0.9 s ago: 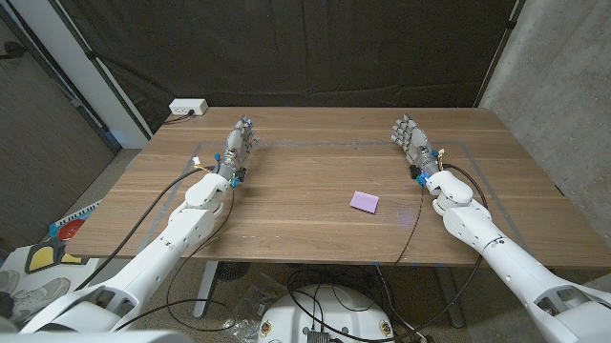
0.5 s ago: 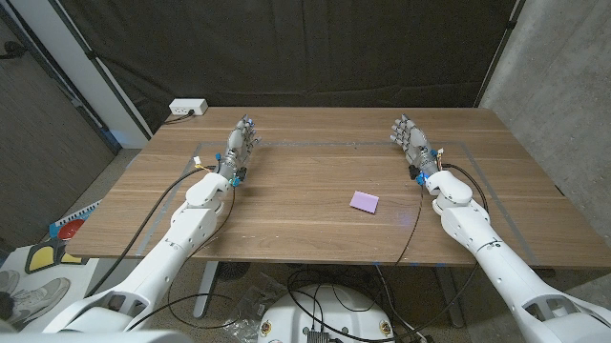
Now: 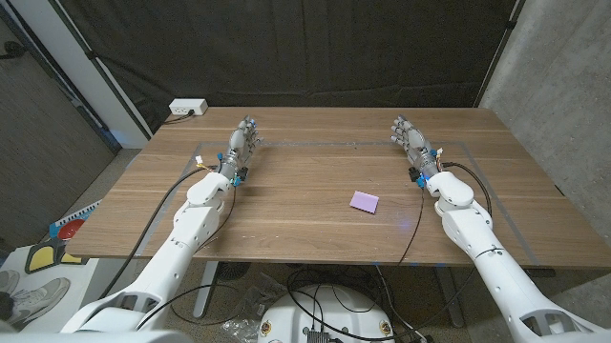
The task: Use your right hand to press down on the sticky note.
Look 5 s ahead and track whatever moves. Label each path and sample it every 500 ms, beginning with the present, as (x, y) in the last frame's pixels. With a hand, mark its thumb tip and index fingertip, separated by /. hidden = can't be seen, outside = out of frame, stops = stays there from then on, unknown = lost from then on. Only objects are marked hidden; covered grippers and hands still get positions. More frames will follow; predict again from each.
left robot hand: (245, 121)/(249, 117) (249, 120)/(252, 116) (250, 120)/(253, 116) (250, 119)/(253, 116) (253, 118)/(257, 114) (256, 117)/(260, 113) (259, 117)/(263, 113) stops
right robot hand: (396, 121)/(400, 116) (393, 125)/(393, 120) (388, 131)/(384, 125) (379, 135)/(377, 129) (370, 143)/(372, 134) (360, 152)/(365, 143) (354, 163)/(360, 153) (354, 174)/(358, 169) (352, 183)/(355, 179) (353, 189)/(355, 186) (355, 193)/(357, 190)

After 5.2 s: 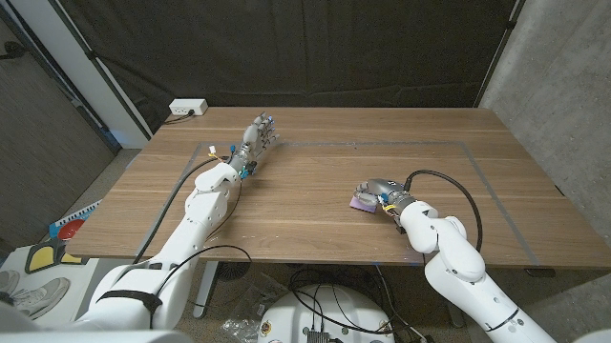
right robot hand: (355, 194)/(358, 191) (355, 194)/(360, 192) (372, 195)/(377, 193) (377, 194)/(382, 191) (372, 194)/(376, 192) (365, 191)/(368, 190) (365, 191)/(368, 190) (358, 190)/(361, 189) (349, 184)/(351, 181) (346, 160)/(347, 154) (355, 139)/(356, 130)

